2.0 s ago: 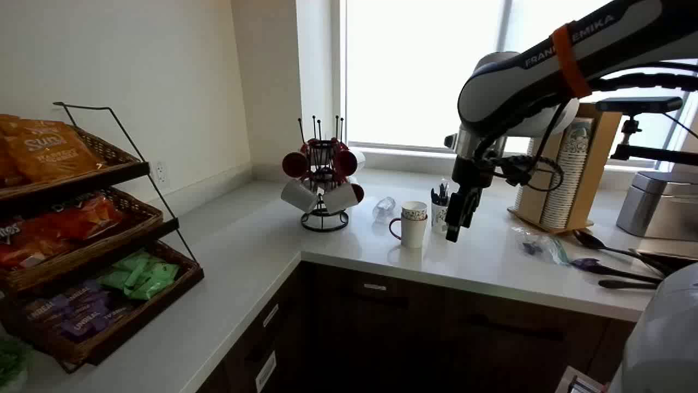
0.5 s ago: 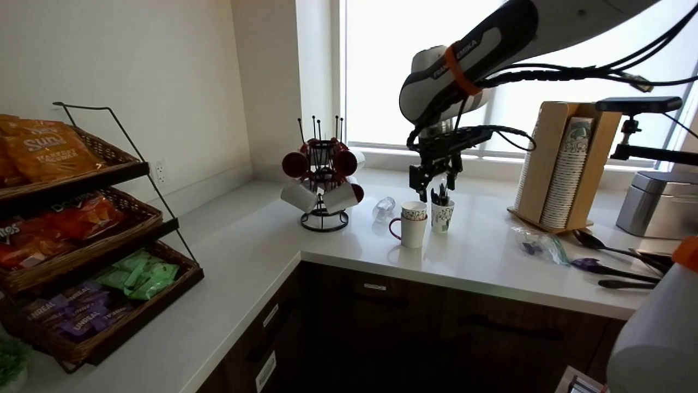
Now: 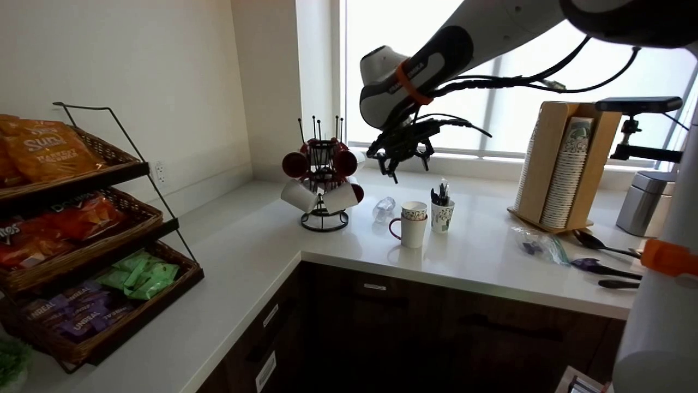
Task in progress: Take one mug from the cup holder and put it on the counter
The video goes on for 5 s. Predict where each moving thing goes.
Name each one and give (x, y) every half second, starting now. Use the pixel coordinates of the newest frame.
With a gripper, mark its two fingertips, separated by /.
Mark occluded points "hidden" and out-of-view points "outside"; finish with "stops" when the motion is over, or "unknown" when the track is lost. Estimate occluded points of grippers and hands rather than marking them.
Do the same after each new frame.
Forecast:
gripper: (426, 169)/(399, 181) (403, 153)/(378, 167) (396, 149)/(371, 163) (380, 147)/(358, 163) (379, 146)/(359, 163) (382, 138)/(364, 157) (373, 137)/(355, 156) (365, 139)/(349, 159) (362, 143)/(348, 161) (362, 146)/(353, 158) (361, 146)/(354, 155)

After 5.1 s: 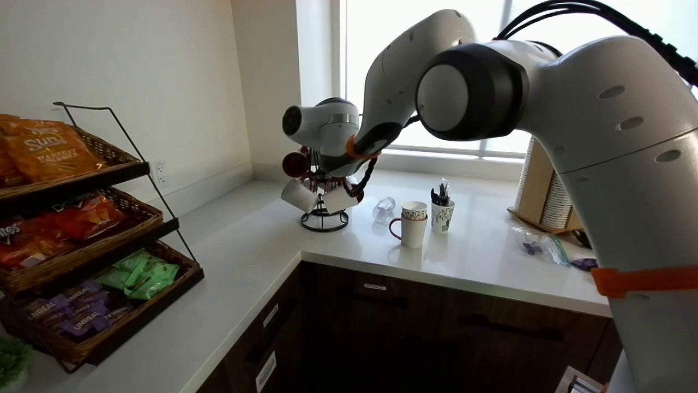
gripper: (360, 147)/(354, 155) (356, 149)/(353, 154) (356, 149)/(351, 155) (355, 151)/(351, 156) (354, 151)/(353, 154) (354, 151)/(353, 153) (355, 150)/(353, 152) (355, 145)/(354, 147) (354, 135)/(353, 137) (354, 124)/(354, 126) (356, 112)/(356, 115)

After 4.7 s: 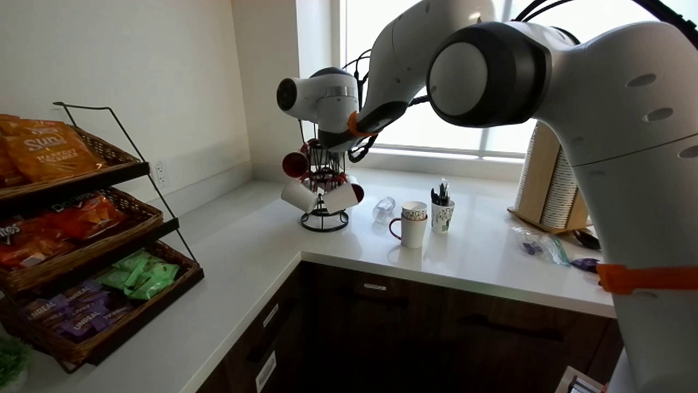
white mug with red interior: hidden hidden (356, 114) (365, 103) (371, 118) (384, 151) (395, 174) (406, 197) (440, 231) (481, 250) (492, 254)
gripper: (355, 118)/(355, 120) (356, 107)/(356, 110) (359, 89)/(358, 92) (374, 83)/(373, 86) (384, 102)/(381, 103) (397, 138)/(395, 139) (416, 166)/(413, 166) (423, 184)/(420, 184) (459, 221)/(456, 220) (507, 243)/(504, 242) (513, 245)/(510, 244)

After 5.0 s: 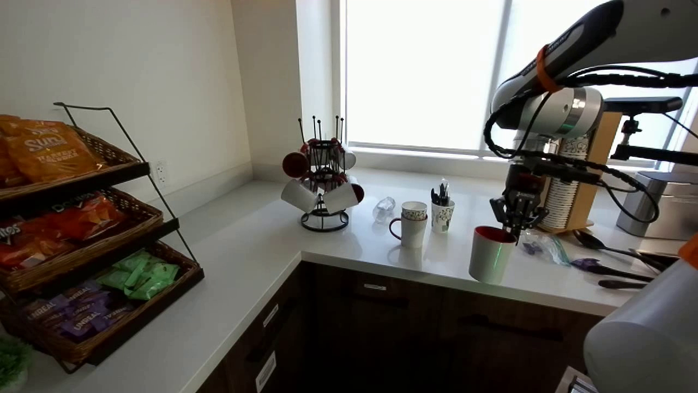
white mug with red interior: (492, 254) (502, 248) (491, 240) (480, 237) (471, 233) (461, 232) (456, 232) stops
gripper: (513, 245)/(510, 244) (524, 239)/(521, 239) (506, 229)/(503, 229) (499, 232)/(496, 232) (488, 225)/(486, 225) (475, 223)/(473, 223) (470, 226)/(468, 226) stops

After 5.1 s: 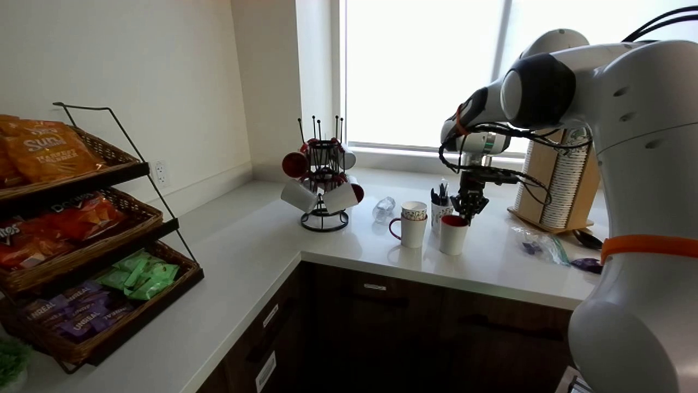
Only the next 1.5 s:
gripper: (468, 226)/(465, 226) (474, 217)/(458, 217) (473, 170)/(449, 171) (453, 140)/(426, 144)

